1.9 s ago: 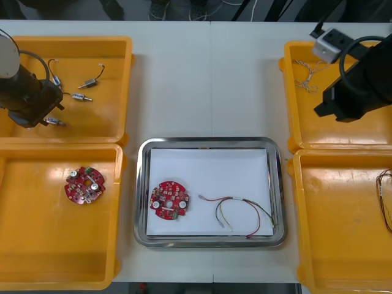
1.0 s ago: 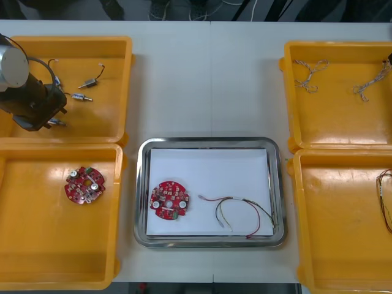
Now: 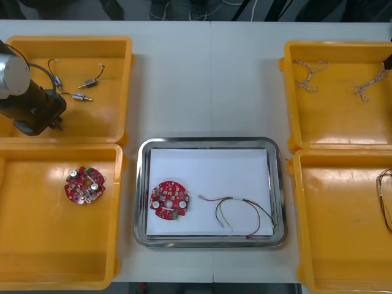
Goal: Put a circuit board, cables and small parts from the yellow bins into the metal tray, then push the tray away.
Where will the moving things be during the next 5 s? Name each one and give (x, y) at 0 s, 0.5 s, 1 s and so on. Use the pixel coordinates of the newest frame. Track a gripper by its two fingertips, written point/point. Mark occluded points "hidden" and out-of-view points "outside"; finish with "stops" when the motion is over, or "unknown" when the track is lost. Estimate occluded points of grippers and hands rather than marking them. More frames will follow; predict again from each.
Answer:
small metal solenoid with wire: (54, 124) (56, 118) (57, 112) (59, 107) (81, 107) (102, 132) hidden hidden hidden hidden hidden
white twisted cable bundle: (373, 82) (373, 82) (373, 82) (373, 82) (373, 82) (373, 82) (373, 83) (374, 83) (378, 82) (385, 89) (372, 92)
left gripper: (53, 128)/(61, 120) (54, 122)/(62, 115) (54, 116)/(63, 110) (55, 110)/(64, 105) (76, 108)/(86, 106) (97, 133)/(107, 132) (120, 154)/(130, 155) (144, 167)/(154, 168) (158, 168)/(168, 170) (156, 168)/(166, 170) (154, 168)/(169, 171)
right gripper: (383, 64)/(391, 78) (377, 68)/(390, 79) (370, 72)/(389, 81) (364, 76)/(387, 82) (360, 82)/(382, 88) (355, 89)/(376, 96) (355, 94)/(370, 99) (359, 95)/(366, 98) (366, 91)/(373, 94) (373, 97)/(380, 99) (358, 99)/(365, 101)

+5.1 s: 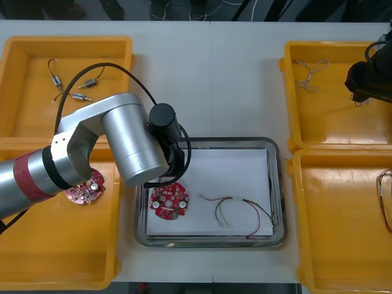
white twisted cable bundle: (369, 93) (353, 100) (339, 109) stops
left gripper: (154, 168)/(170, 171) (143, 159)/(166, 159) (130, 145)/(156, 140) (92, 124)/(118, 113) (74, 111)/(96, 97) (62, 109)/(80, 92) (66, 107)/(82, 90) (70, 104)/(83, 87) (72, 106)/(85, 89) (71, 109)/(83, 92) (72, 107)/(82, 91)
right gripper: (353, 99)/(361, 102) (342, 102)/(355, 106) (332, 105)/(354, 111) (334, 102)/(357, 110) (334, 74)/(355, 87) (342, 76)/(361, 91) (340, 82)/(355, 99) (337, 89)/(349, 106) (332, 92)/(342, 110) (331, 96)/(340, 114) (332, 100)/(340, 116)

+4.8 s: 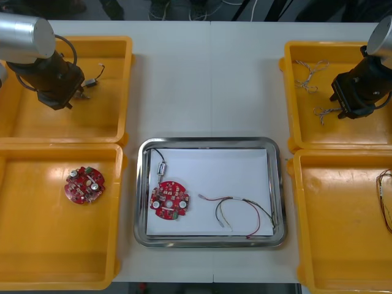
small metal solenoid with wire: (77, 96) (76, 96) (76, 97) (75, 98) (77, 96) (85, 98) (98, 103) (105, 108) stops
white twisted cable bundle: (339, 109) (340, 107) (341, 105) (349, 99) (369, 88) (371, 75) (344, 75) (300, 97) (257, 127) (250, 157) (240, 159)
left gripper: (71, 108)/(83, 91) (72, 106)/(82, 93) (74, 105)/(82, 95) (75, 103)/(82, 96) (75, 102)/(84, 94) (81, 102)/(91, 96) (94, 105)/(105, 100) (100, 109)/(112, 105) stops
right gripper: (331, 100)/(339, 118) (334, 100)/(340, 113) (337, 100)/(342, 108) (347, 95)/(351, 100) (366, 83)/(372, 87) (367, 68)/(374, 70) (346, 78)/(353, 81) (306, 105)/(312, 109) (263, 134)/(268, 140) (251, 157)/(253, 164) (239, 159)/(241, 166)

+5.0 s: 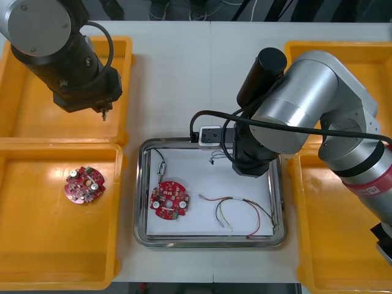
small metal solenoid with wire: (104, 110) (104, 111) (104, 111) (104, 112) (110, 113) (124, 115) (135, 116) hidden hidden hidden hidden
left gripper: (99, 112)/(111, 108) (99, 112)/(110, 109) (99, 113)/(110, 109) (99, 114)/(111, 110) (105, 115)/(117, 111) (119, 116)/(131, 113) (134, 121)/(146, 119) (153, 138)/(164, 138) (167, 154)/(178, 156) (172, 160)/(182, 162) (171, 162)/(181, 164)
right gripper: (239, 159)/(241, 166) (238, 163)/(239, 169) (238, 164)/(238, 173) (239, 160)/(238, 177) (253, 149)/(257, 168) (287, 124)/(304, 138) (321, 106)/(347, 116) (357, 116)/(375, 126) (380, 133)/(391, 142) (391, 153)/(391, 162) outside

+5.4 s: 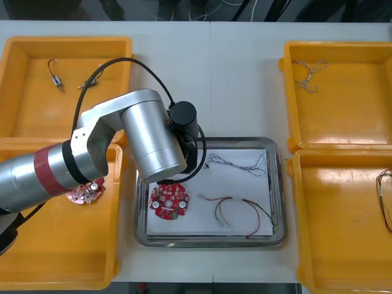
left gripper: (170, 164)/(179, 165) (170, 164)/(179, 165) (164, 162)/(185, 166) (145, 156)/(169, 154) (101, 139)/(127, 133) (55, 142)/(82, 137) (23, 154)/(45, 149) (0, 164)/(16, 159) stops
right gripper: outside outside outside outside outside outside outside (340, 163)/(363, 178) (296, 180)/(316, 193) (257, 199)/(271, 213) (236, 213)/(242, 233)

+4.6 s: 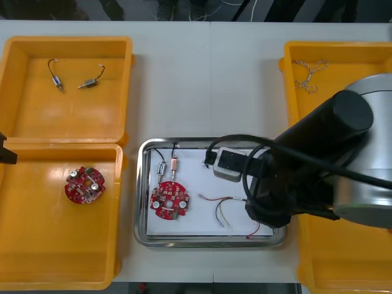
small metal solenoid with wire: (161, 168) (161, 168) (161, 168) (161, 168) (161, 168) (161, 168) (161, 168) (161, 168) (161, 168) (161, 167) (162, 159)
small metal solenoid with wire: (174, 164) (174, 164) (174, 164) (174, 164) (174, 164) (174, 164) (174, 164) (174, 164) (174, 163) (173, 163) (174, 155)
white twisted cable bundle: (237, 165) (237, 165) (237, 165) (237, 165) (237, 165) (237, 165) (237, 165) (237, 165) (237, 165) (236, 164) (236, 156)
metal tray with white liner: (210, 192) (210, 192) (210, 192) (210, 192) (210, 192) (210, 192) (210, 192) (210, 192) (210, 192) (209, 192) (210, 183)
round red circuit board: (169, 200) (169, 200) (169, 200) (169, 200) (169, 200) (169, 200) (169, 200) (169, 200) (169, 200) (169, 200) (170, 191)
multicolored wire harness: (238, 212) (238, 212) (238, 212) (238, 212) (238, 212) (238, 212) (238, 212) (238, 212) (237, 212) (237, 211) (237, 202)
right gripper: (248, 205)/(260, 221) (232, 215)/(236, 237) (218, 219)/(219, 241) (209, 224)/(210, 246) (204, 231)/(204, 252) (202, 235)/(202, 254) (201, 236)/(201, 253) (200, 238)/(200, 252) (199, 238)/(199, 250) (199, 238)/(199, 247) (199, 228)/(199, 236)

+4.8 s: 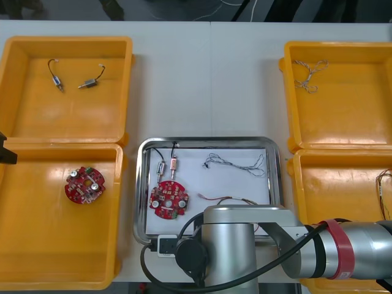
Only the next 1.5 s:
small metal solenoid with wire: (160, 167) (163, 150) (165, 133) (167, 116)
small metal solenoid with wire: (173, 163) (175, 146) (177, 129) (179, 112)
white twisted cable bundle: (236, 164) (236, 147) (237, 129) (238, 111)
metal tray with white liner: (209, 192) (211, 172) (213, 153) (215, 134)
round red circuit board: (168, 200) (171, 181) (174, 163) (176, 144)
multicolored wire harness: (236, 211) (238, 192) (240, 173) (242, 153)
right gripper: (198, 238)/(198, 246) (200, 217)/(200, 225) (202, 196)/(202, 204) (203, 175)/(203, 183)

